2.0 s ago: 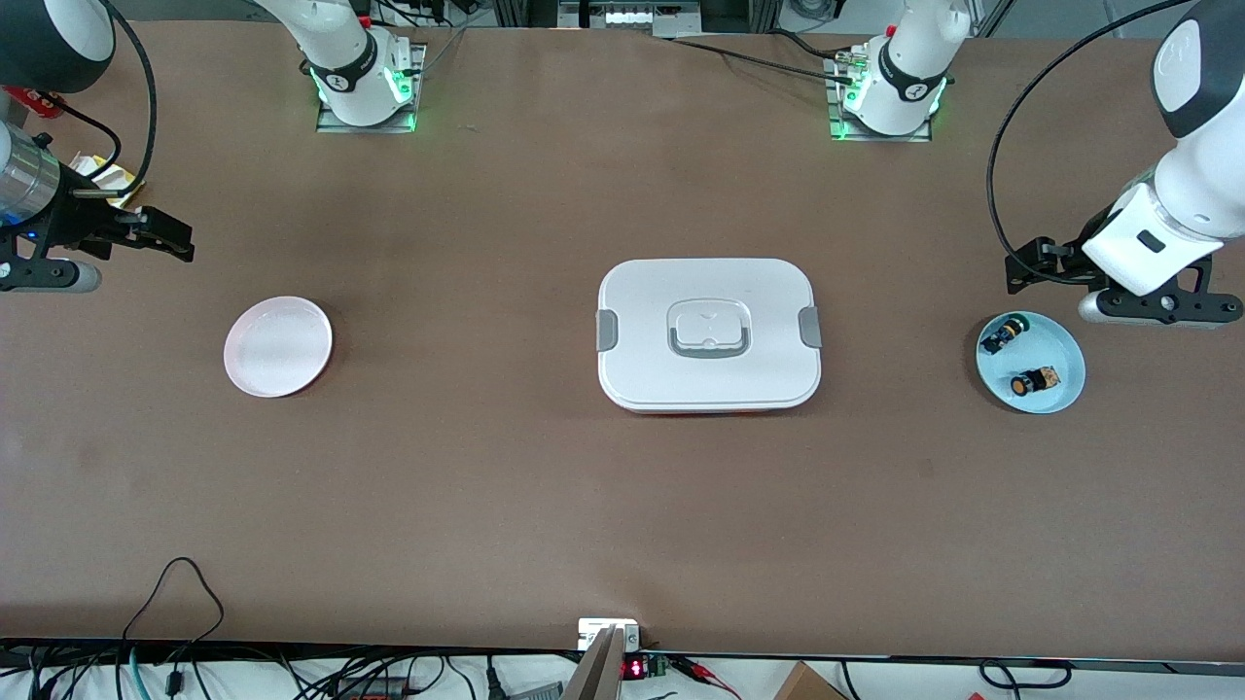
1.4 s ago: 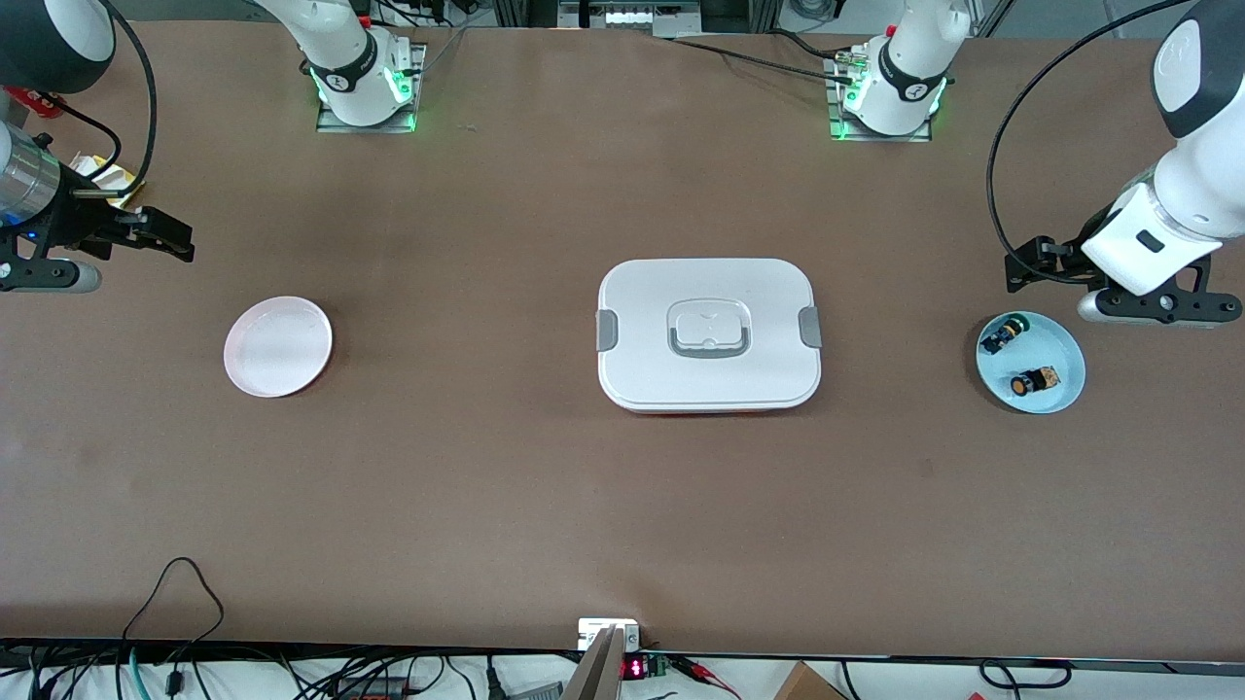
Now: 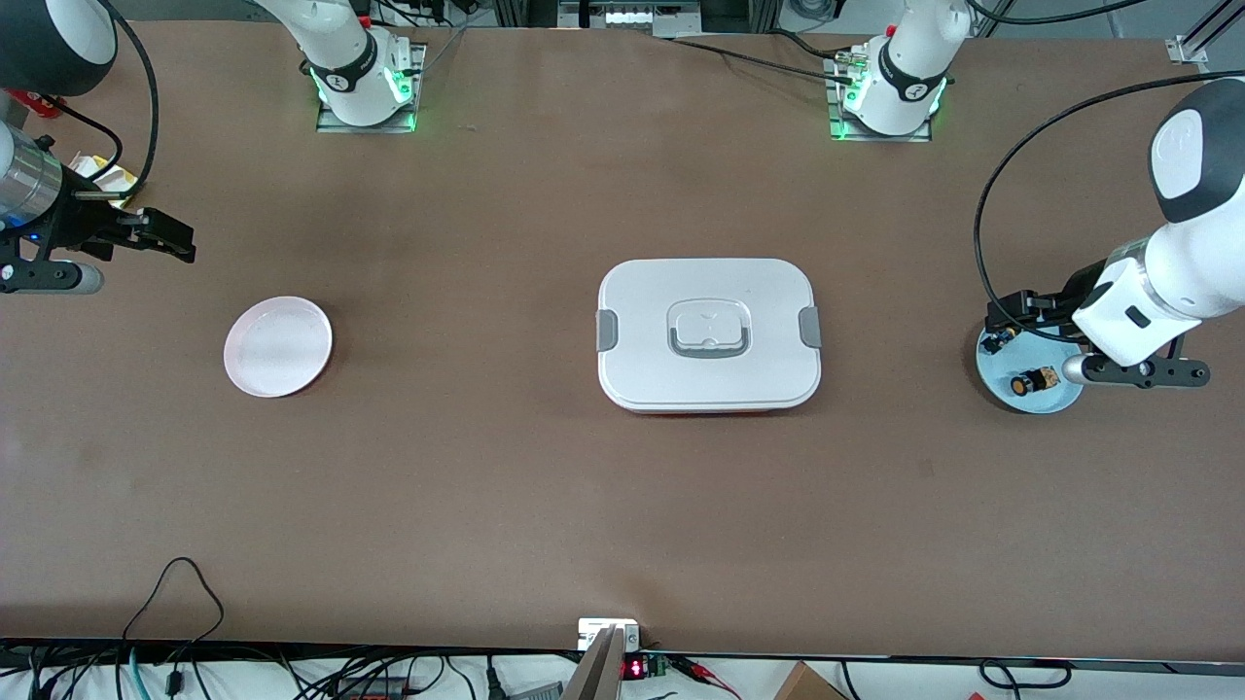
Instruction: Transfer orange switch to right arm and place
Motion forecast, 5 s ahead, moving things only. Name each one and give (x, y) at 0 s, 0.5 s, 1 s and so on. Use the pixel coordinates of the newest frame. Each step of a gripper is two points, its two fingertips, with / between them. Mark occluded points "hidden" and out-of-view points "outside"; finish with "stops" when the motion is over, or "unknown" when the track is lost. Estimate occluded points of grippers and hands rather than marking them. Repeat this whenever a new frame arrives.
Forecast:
orange and black switch: (1035, 381) (1035, 381) (1035, 381) (1035, 381) (1035, 381) (1034, 381) (1032, 379) (1031, 375) (1029, 369) (1028, 362) (1020, 352)
robot's left gripper: (989, 326)/(1056, 329) (1005, 363)/(1066, 360) (1009, 397)/(1063, 395) (1012, 379)/(1061, 374) (1010, 383)/(1056, 376) (1012, 384)/(1058, 377) (1012, 385)/(1058, 378) (1009, 384)/(1055, 377) (1008, 383)/(1046, 378) (1005, 371)/(1040, 370) (1015, 354)/(1050, 357)

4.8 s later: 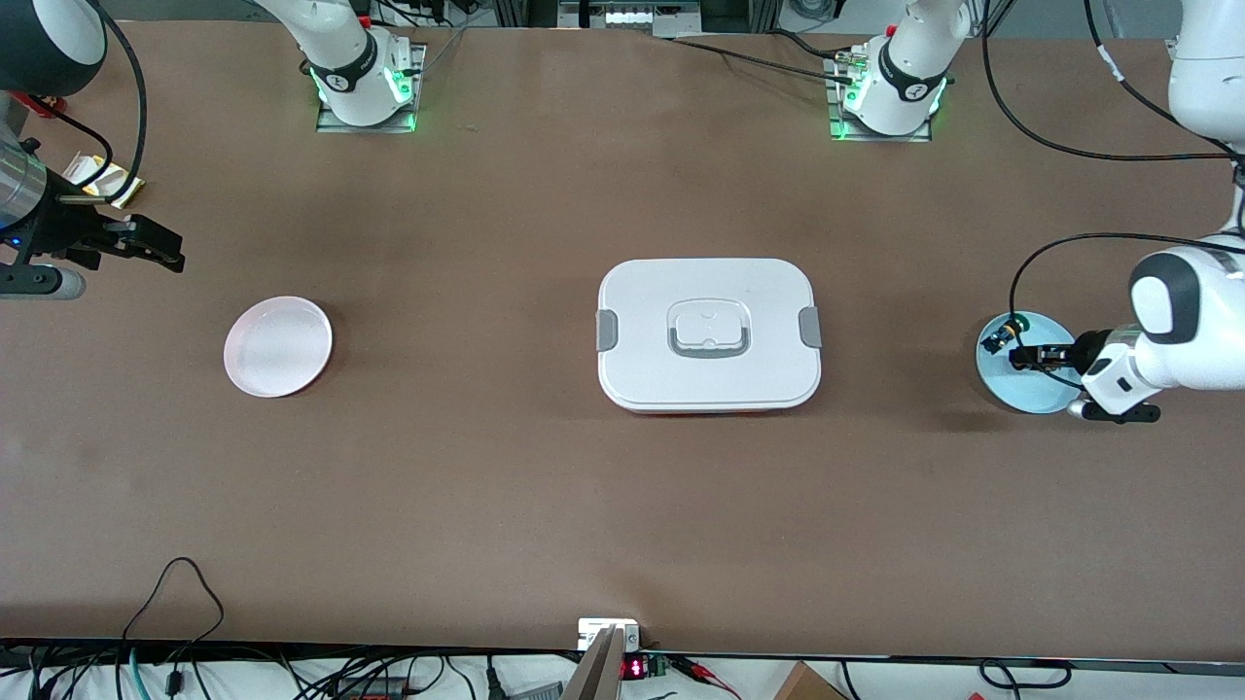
orange and black switch: (1027, 358) (1005, 342) (955, 318) (848, 269) (744, 245) (661, 247) (586, 249) stops
robot's left gripper: (1014, 356)/(1048, 358) (997, 342)/(1032, 349) (939, 309)/(968, 325) (839, 251)/(850, 279) (734, 216)/(731, 268) (637, 228)/(629, 287) (578, 219)/(576, 279) stops
robot's right gripper: (100, 264)/(176, 267) (88, 266)/(159, 268) (85, 264)/(156, 265) (99, 247)/(167, 246) (181, 258)/(222, 244) (284, 254)/(284, 243) (331, 251)/(322, 252) (384, 240)/(359, 248) (460, 235)/(438, 248) (528, 248)/(506, 269) (544, 247)/(523, 265)

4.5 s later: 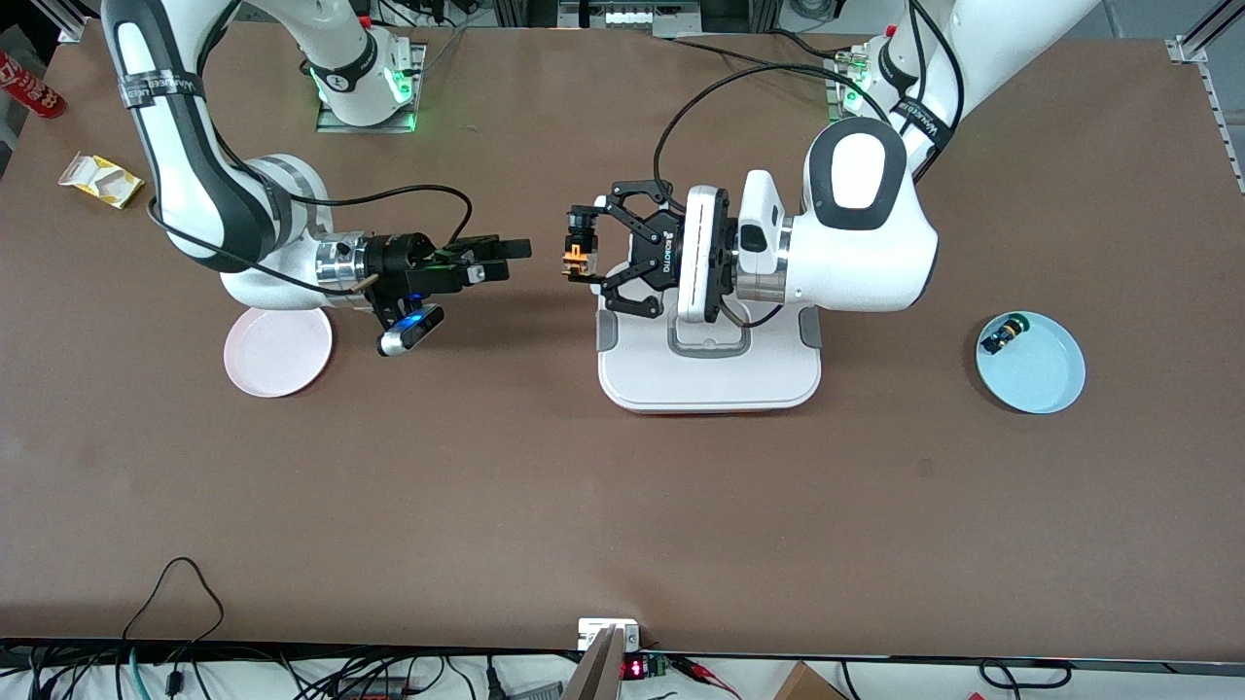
robot's left gripper: (573, 213)/(570, 273) (574, 214)/(571, 274) (574, 215)/(571, 275) (574, 215)/(571, 275) (575, 215)/(572, 275) (575, 215)/(572, 275) (575, 215)/(572, 275) (575, 215)/(572, 275) (575, 216)/(572, 276) (580, 206)/(576, 283) (594, 198)/(588, 279)
robot's right gripper: (528, 248)/(507, 269) (544, 246)/(524, 265) (568, 231)/(553, 248) (571, 232)/(556, 249) (582, 235)/(569, 253) (584, 236)/(568, 255) (596, 232)/(582, 250) (595, 241)/(586, 253) stops

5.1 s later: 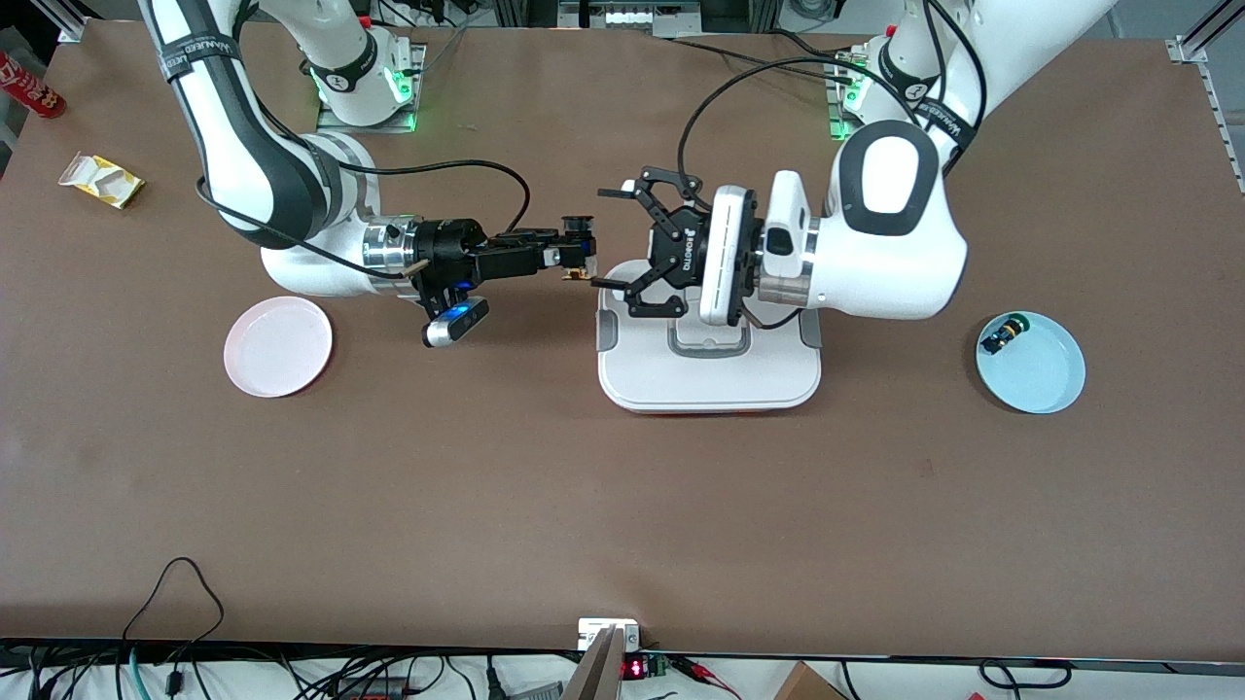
orange and black switch: (576, 247) (565, 258) (537, 265) (512, 268) (440, 272) (390, 260) (322, 277) (292, 297) (265, 318) (262, 332) (278, 343)
robot's left gripper: (600, 195)/(592, 276) (662, 160)/(654, 241) (742, 152)/(760, 223) (833, 214)/(887, 263) (930, 267)/(1004, 300) (994, 294)/(1073, 298) (985, 278)/(1062, 281) (985, 285)/(1063, 288) (980, 279)/(1058, 281) stops
robot's right gripper: (591, 245)/(583, 254) (576, 258)/(567, 267) (555, 265)/(544, 273) (530, 265)/(520, 272) (452, 272)/(447, 278) (388, 266)/(397, 263) (318, 281)/(335, 269) (257, 315)/(273, 295) (247, 335)/(257, 312) (254, 351)/(261, 328) (274, 358)/(280, 336)

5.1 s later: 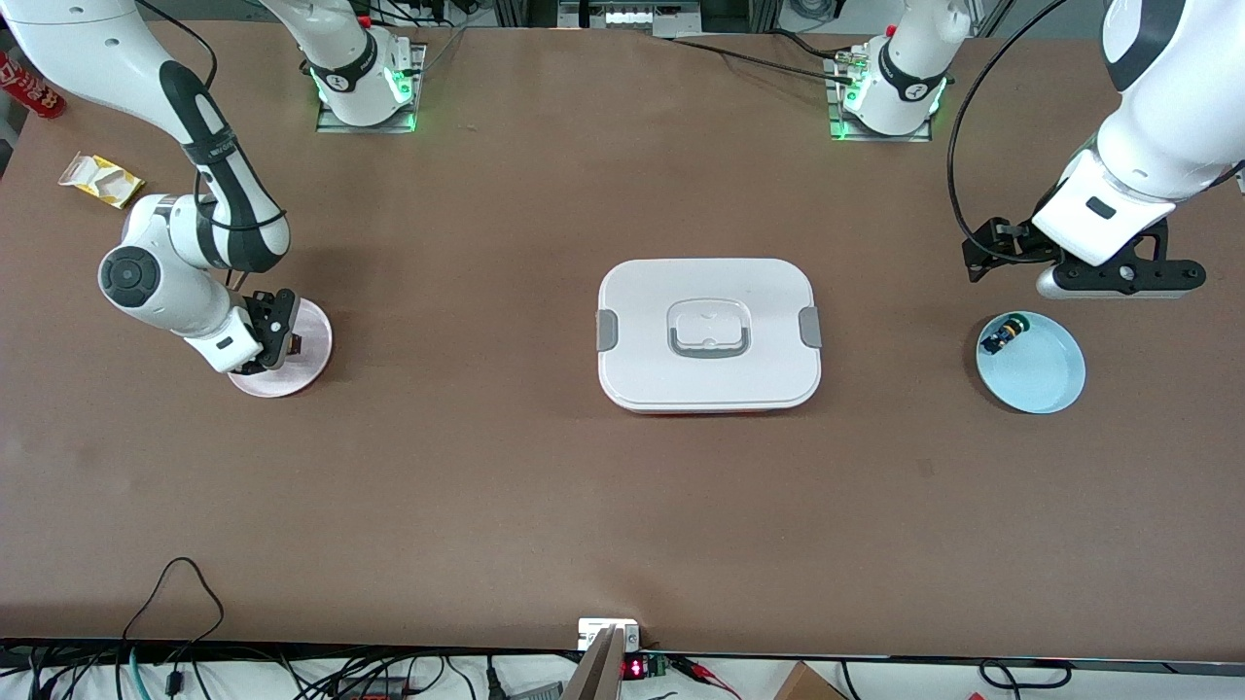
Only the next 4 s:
robot's right gripper: (276, 358)/(282, 336) (272, 365)/(281, 336) (214, 376)/(247, 329) (224, 335)/(278, 314) (204, 286)/(265, 289) (82, 281)/(154, 291) (46, 256)/(124, 263) (64, 233)/(139, 239) (77, 230)/(152, 235)

